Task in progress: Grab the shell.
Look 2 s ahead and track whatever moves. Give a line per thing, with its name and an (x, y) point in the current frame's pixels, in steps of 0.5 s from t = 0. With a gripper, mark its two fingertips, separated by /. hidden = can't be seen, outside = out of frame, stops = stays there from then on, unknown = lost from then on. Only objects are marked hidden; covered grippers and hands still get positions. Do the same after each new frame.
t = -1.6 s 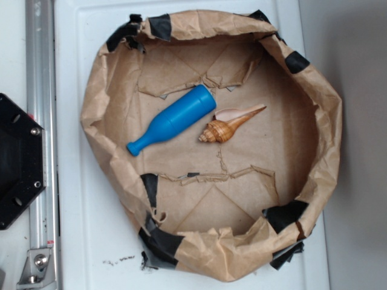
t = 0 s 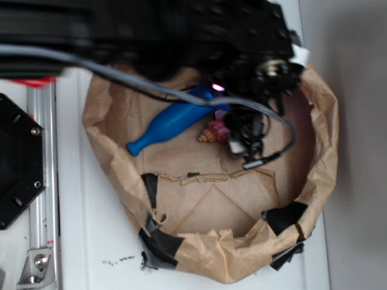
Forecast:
orange spiral seashell: (229, 124) (218, 137) (207, 150) (197, 154) hidden
blue plastic bottle: (174, 119) (171, 122) (166, 129) (159, 132) (155, 131)
black robot gripper: (225, 98)/(236, 139) (215, 114)/(227, 155) (203, 128)/(216, 168) (190, 135)/(202, 172) (180, 132)/(189, 175)

